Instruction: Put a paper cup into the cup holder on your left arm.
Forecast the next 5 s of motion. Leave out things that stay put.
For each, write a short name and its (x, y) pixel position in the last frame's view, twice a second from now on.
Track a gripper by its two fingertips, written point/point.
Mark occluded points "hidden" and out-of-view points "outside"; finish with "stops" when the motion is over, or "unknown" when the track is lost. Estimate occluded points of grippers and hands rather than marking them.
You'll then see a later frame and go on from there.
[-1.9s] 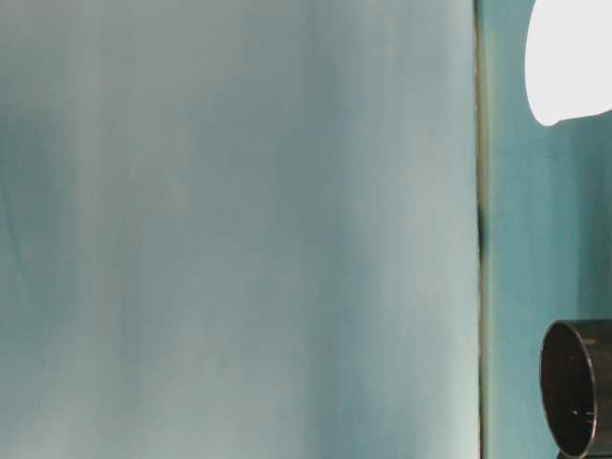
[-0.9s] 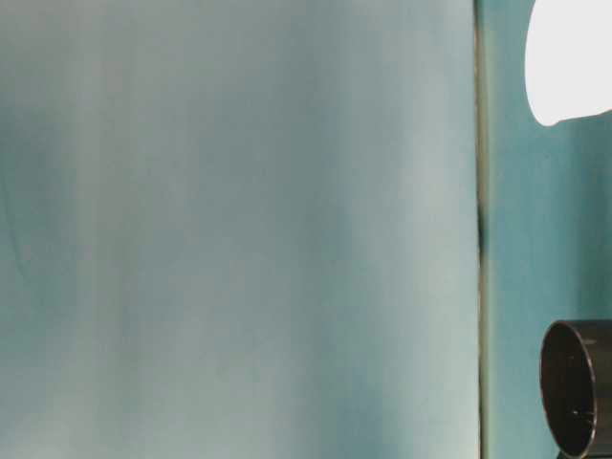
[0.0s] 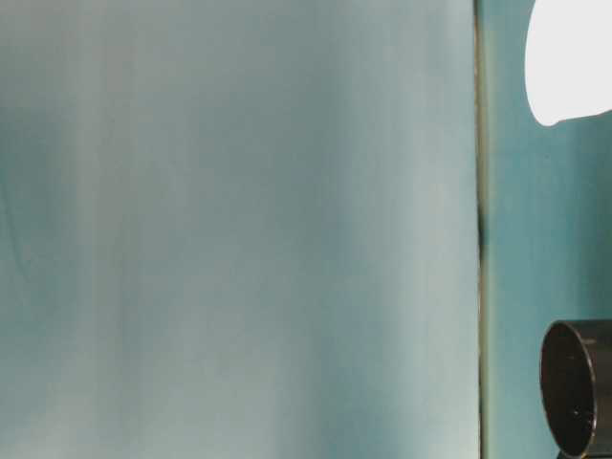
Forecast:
black metal cup holder with handle: (585, 390) (585, 390) (585, 390) (585, 390) (585, 388) (585, 385) (566, 341) (540, 258) (552, 229) (569, 221) (580, 215)
left gripper: outside outside outside outside outside outside outside (533, 330)/(544, 339) (550, 298)/(562, 307) (578, 287)/(590, 297) (595, 281)/(607, 292)

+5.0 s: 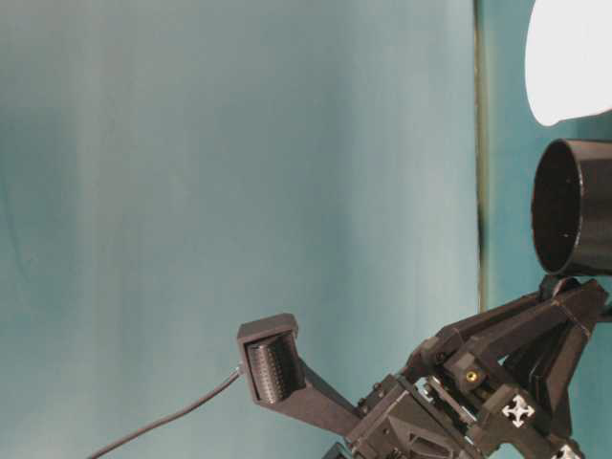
left gripper: (595, 281)/(607, 292) (602, 280)/(610, 291) (583, 287)/(610, 292) (575, 277)/(610, 288) (549, 314)/(600, 330) (505, 360)/(551, 383) (497, 377)/(542, 404) (503, 387)/(549, 417) (506, 393)/(553, 425) stops

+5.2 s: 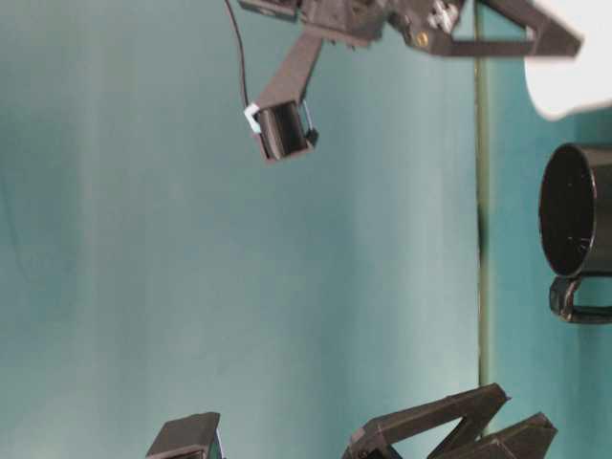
white paper cup: (575, 51) (474, 35) (431, 122) (439, 194) (487, 205) (532, 204) (549, 207) (550, 206) stops
right gripper: (580, 47)/(576, 45) (423, 29)/(419, 27) (378, 109)/(374, 106) (392, 179)/(388, 176) (449, 194)/(444, 191) (505, 198)/(500, 194) (529, 203)/(523, 199) (532, 200)/(526, 195) (536, 191)/(529, 185) (538, 199)/(527, 178) (517, 203)/(509, 181)

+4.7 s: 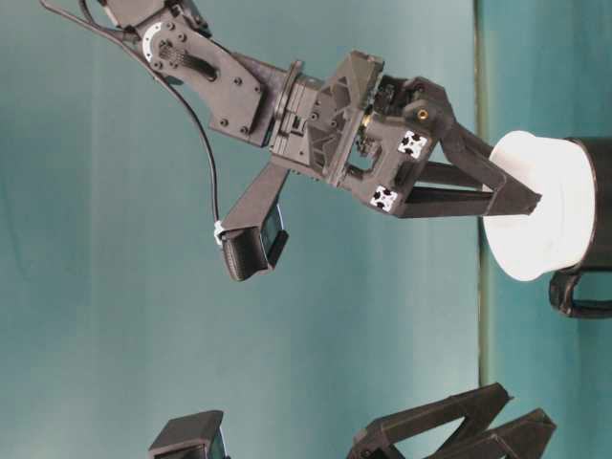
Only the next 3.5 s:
right gripper: (539, 203)/(526, 175) (500, 204)/(496, 185) (472, 161)/(465, 137) (445, 94)/(447, 82) (437, 70)/(445, 57) (438, 65)/(446, 52) (438, 65)/(447, 51) (434, 70)/(444, 56)

